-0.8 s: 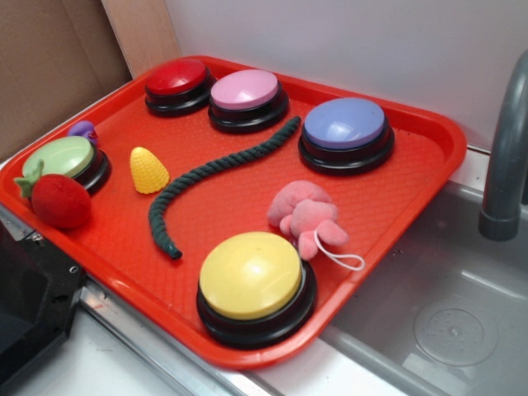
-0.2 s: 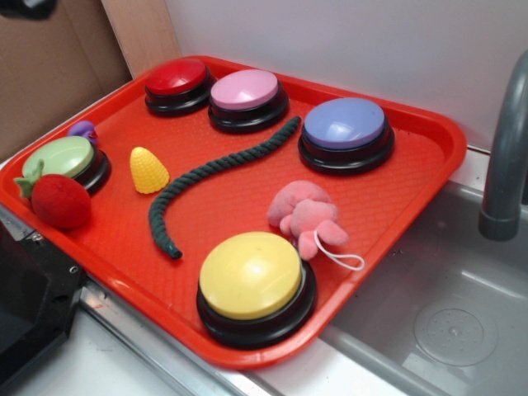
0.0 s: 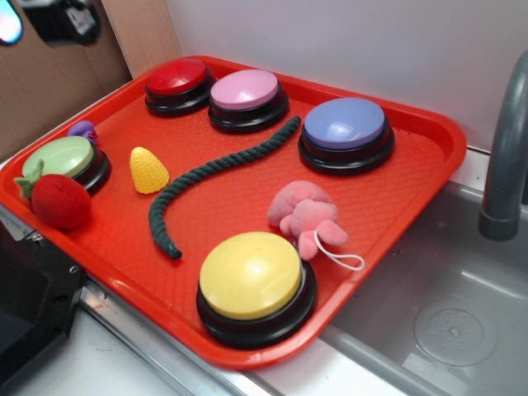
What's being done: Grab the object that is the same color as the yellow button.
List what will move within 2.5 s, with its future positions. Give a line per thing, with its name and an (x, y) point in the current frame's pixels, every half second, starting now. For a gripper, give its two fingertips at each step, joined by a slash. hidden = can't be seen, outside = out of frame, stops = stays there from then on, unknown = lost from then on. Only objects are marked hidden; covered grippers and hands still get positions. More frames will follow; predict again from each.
yellow toy corn: (148, 171) (148, 171) (148, 171) (148, 171) (153, 170) (151, 155)
robot's right gripper: (20, 39)/(79, 36) (76, 99)/(144, 81) (112, 147)/(176, 125) (125, 179)/(186, 159) (139, 183)/(183, 167) (139, 155)/(183, 142)

